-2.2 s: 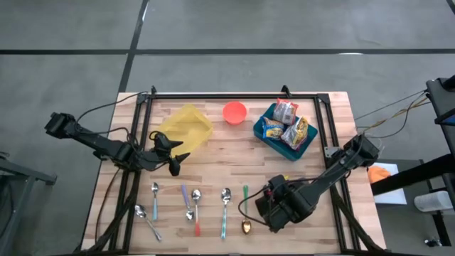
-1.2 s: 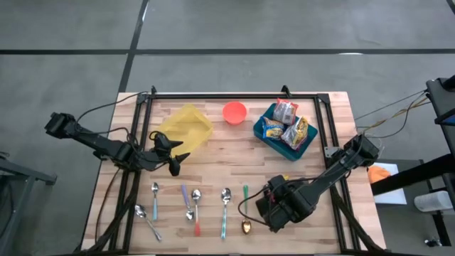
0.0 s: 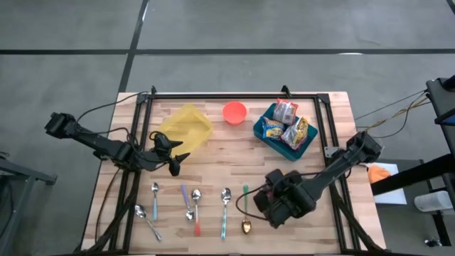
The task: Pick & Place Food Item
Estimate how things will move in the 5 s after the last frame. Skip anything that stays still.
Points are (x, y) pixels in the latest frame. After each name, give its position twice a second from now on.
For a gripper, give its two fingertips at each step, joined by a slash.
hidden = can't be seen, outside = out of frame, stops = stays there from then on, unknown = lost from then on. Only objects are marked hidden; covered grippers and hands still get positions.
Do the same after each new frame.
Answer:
robot's left gripper: (183, 143)/(190, 153) (183, 143)/(190, 153) (183, 143)/(190, 153) (183, 143)/(190, 153) (183, 143)/(190, 153) (183, 143)/(189, 154) (182, 143)/(189, 154) (182, 143)/(189, 154) (182, 143)/(188, 154) (185, 159)/(189, 168) (184, 165)/(190, 164)
robot's right gripper: (260, 191)/(276, 181) (250, 177)/(262, 162) (237, 173)/(250, 160) (236, 180)/(248, 168) (223, 186)/(226, 167) (238, 176)/(237, 155) (259, 162)/(261, 144) stops

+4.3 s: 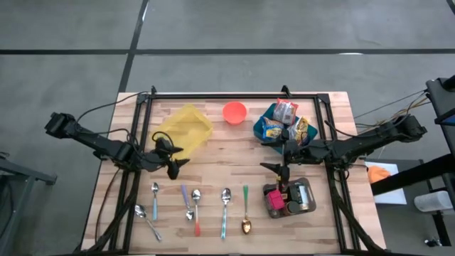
robot's left gripper: (184, 149)/(189, 159) (184, 164)/(190, 164) (184, 163)/(190, 162) (185, 161)/(191, 162) (157, 178)/(171, 178) (148, 196)/(163, 195) (150, 197)/(164, 196) (159, 198)/(172, 197) (158, 198)/(171, 197) (160, 198)/(167, 197) (159, 198)/(164, 198)

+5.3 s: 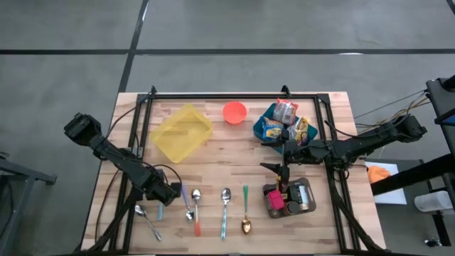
small spoon with light blue handle: (161, 201) (163, 199) (166, 197) (170, 179) (174, 145) (177, 132) (183, 137) (186, 141) stops
robot's left gripper: (159, 199)/(164, 198) (159, 199)/(160, 199) (163, 200)/(164, 200) (175, 177)/(175, 177) (174, 140)/(174, 140) (176, 130)/(176, 130) (182, 135)/(183, 135) (183, 133)/(189, 136) (180, 130)/(191, 136) (160, 129)/(173, 133) (146, 166)/(161, 168)

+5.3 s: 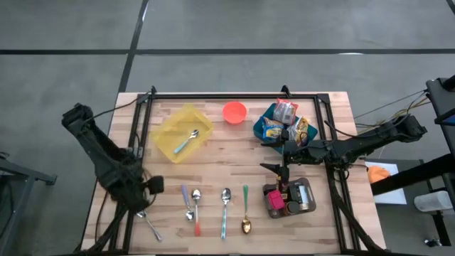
all-silver spoon: (147, 221) hidden hidden hidden hidden (166, 196) (166, 196) hidden hidden hidden hidden
robot's left gripper: (141, 192)/(155, 190) (144, 225)/(159, 220) (143, 227)/(157, 221) (150, 219)/(164, 214) (159, 204)/(173, 202) (165, 191)/(179, 192) (159, 195)/(173, 196) (162, 195)/(171, 195) (166, 193)/(168, 194) (167, 193)/(168, 193) (168, 189)/(169, 189)

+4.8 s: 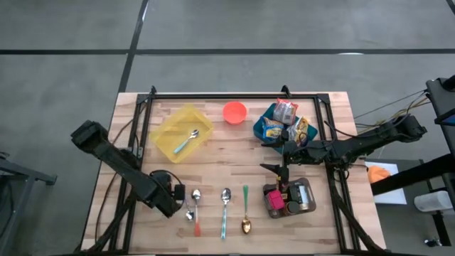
all-silver spoon: hidden (170, 176) (173, 159) (175, 142) (178, 129) (180, 132) (181, 135) stops
robot's left gripper: (167, 193)/(168, 193) (172, 173)/(173, 173) (166, 141)/(167, 141) (176, 123)/(176, 123) (176, 130)/(176, 130) (179, 132)/(179, 132) (178, 131)/(182, 133) (177, 130)/(184, 134) (176, 128)/(184, 130) (171, 150)/(180, 150) (179, 179)/(187, 179)

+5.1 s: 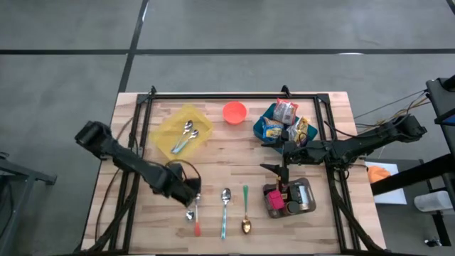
spoon with purple handle: (187, 203) hidden hidden hidden (187, 203) (187, 201) (186, 186) (185, 164) (183, 136) (177, 126) (178, 130)
robot's left gripper: (180, 186)/(188, 186) (184, 208)/(193, 207) (184, 208)/(192, 207) (186, 208)/(190, 207) (188, 208)/(188, 208) (188, 207)/(188, 207) (188, 195)/(188, 195) (194, 168)/(194, 168) (183, 140)/(183, 140) (175, 131)/(175, 131) (175, 134)/(175, 134)

